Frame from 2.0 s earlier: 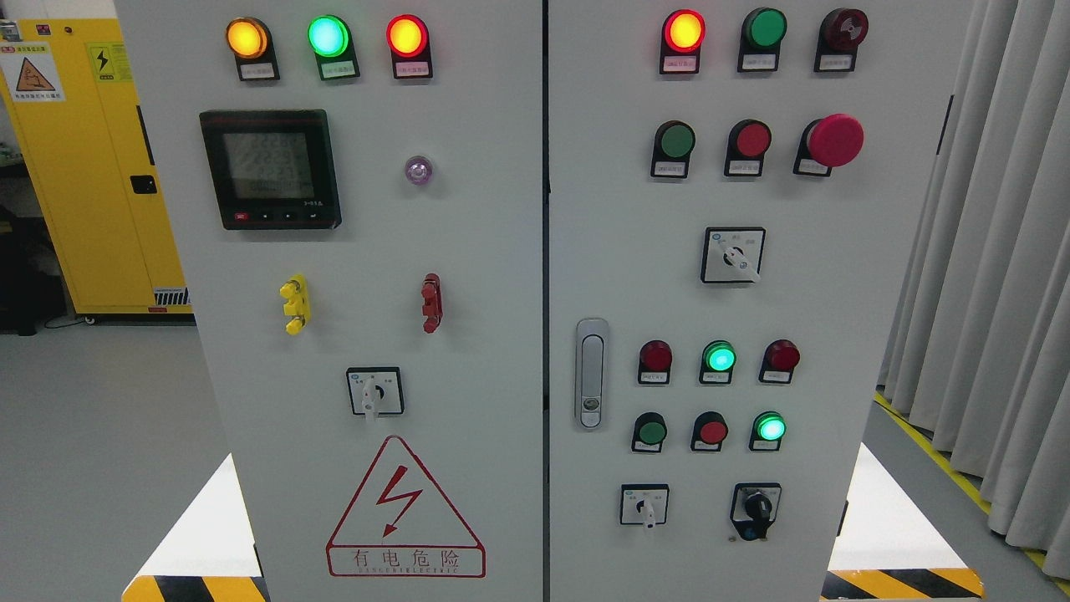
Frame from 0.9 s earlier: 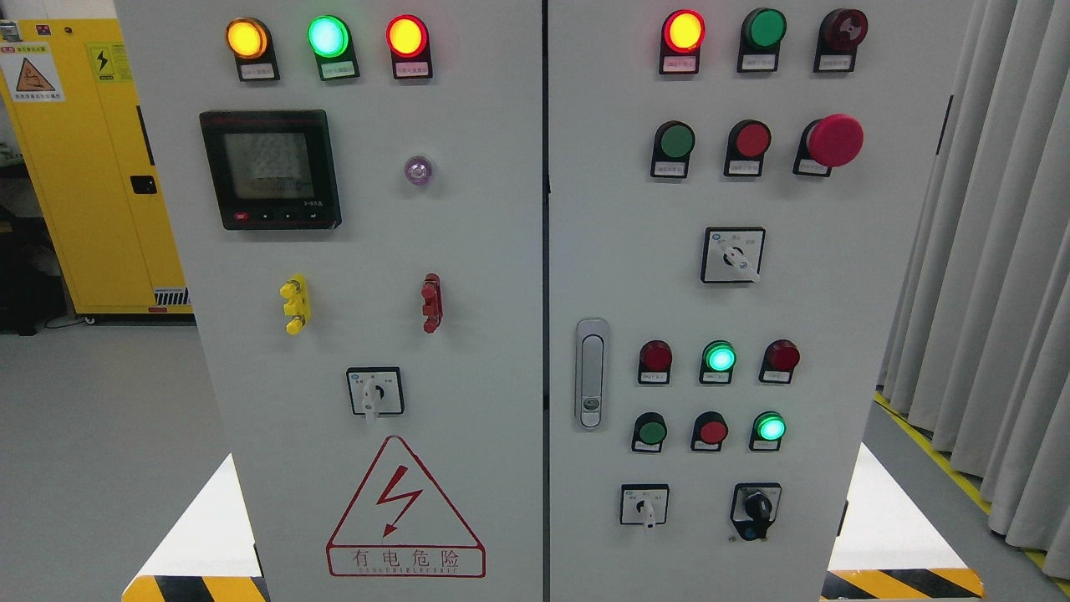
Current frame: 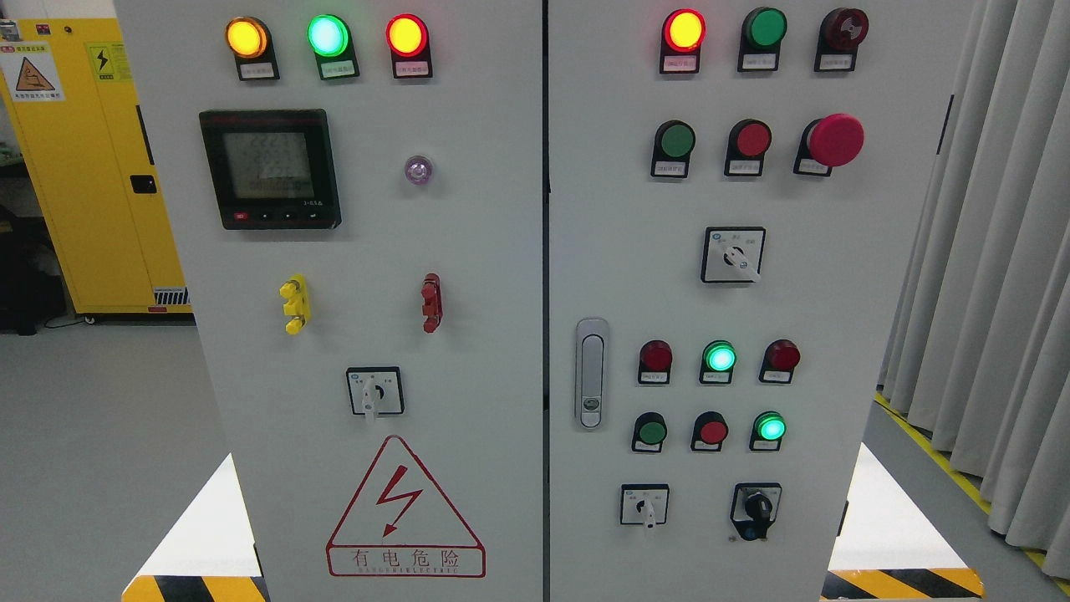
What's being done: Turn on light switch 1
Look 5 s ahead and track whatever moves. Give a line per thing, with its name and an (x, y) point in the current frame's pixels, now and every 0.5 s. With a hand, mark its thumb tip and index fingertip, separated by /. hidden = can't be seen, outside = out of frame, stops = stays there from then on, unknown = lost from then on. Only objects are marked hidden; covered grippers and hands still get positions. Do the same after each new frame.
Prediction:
grey five-fingered robot hand: outside outside outside (327, 576)/(310, 575) (353, 518)/(334, 521) (364, 477)/(347, 486) (369, 449)/(351, 459) (372, 436)/(353, 446) (376, 422)/(355, 434) (379, 414)/(359, 426) (381, 408)/(362, 419)

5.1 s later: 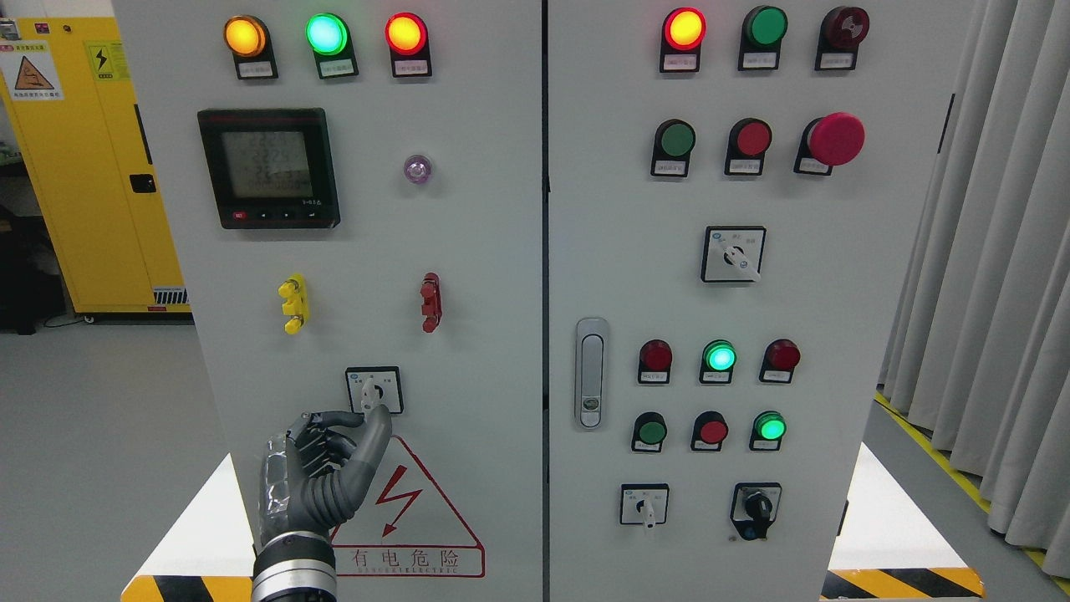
grey five-fingered robot hand: (381, 406)/(363, 418) (384, 402)/(364, 417) (384, 397)/(364, 413) (381, 394)/(363, 411) (380, 391)/(363, 409) stops

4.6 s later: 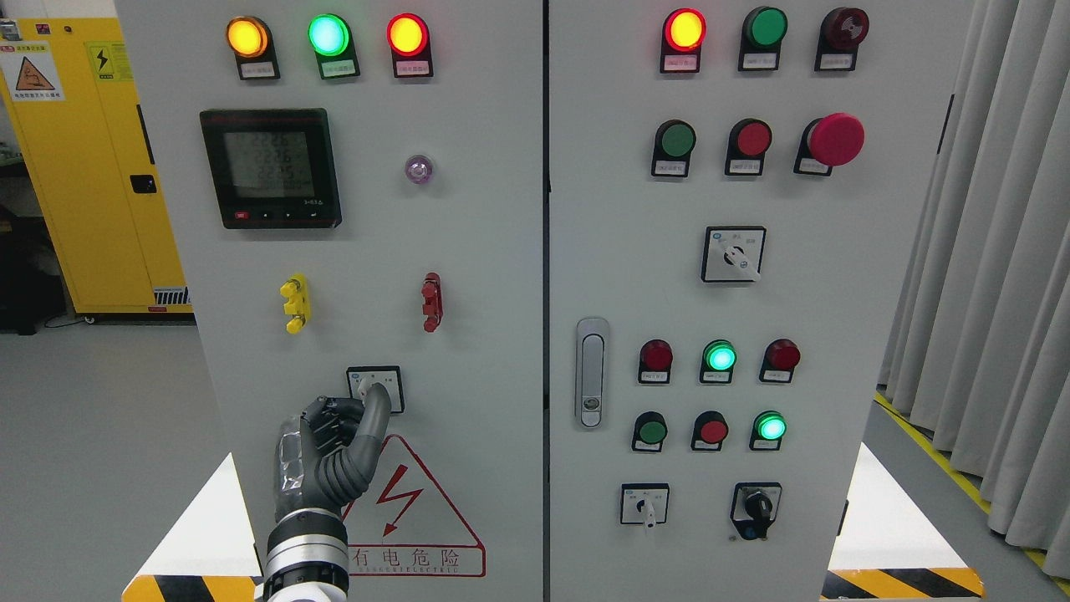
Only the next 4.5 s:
grey five-fingered robot hand: (376, 385)/(363, 406) (374, 386)/(362, 408) (376, 386)/(362, 409) (381, 386)/(362, 413) (374, 403)/(356, 430) (354, 473)/(338, 488) outside outside outside outside

